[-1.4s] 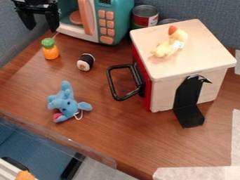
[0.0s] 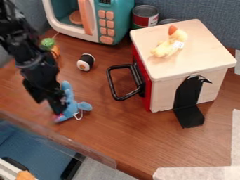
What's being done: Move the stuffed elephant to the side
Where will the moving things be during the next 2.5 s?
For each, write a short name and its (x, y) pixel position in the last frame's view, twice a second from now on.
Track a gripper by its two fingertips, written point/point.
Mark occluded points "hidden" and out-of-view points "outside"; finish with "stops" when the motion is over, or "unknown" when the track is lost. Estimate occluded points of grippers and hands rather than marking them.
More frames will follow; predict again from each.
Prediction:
blue stuffed elephant: (66, 103) (66, 103) (54, 86) (33, 62) (25, 65) (24, 74)
black robot gripper: (39, 103)/(58, 114) (45, 108)/(56, 116) (40, 94)/(45, 96) (21, 70)/(26, 70) (11, 69)/(22, 70) (7, 74)/(28, 74)

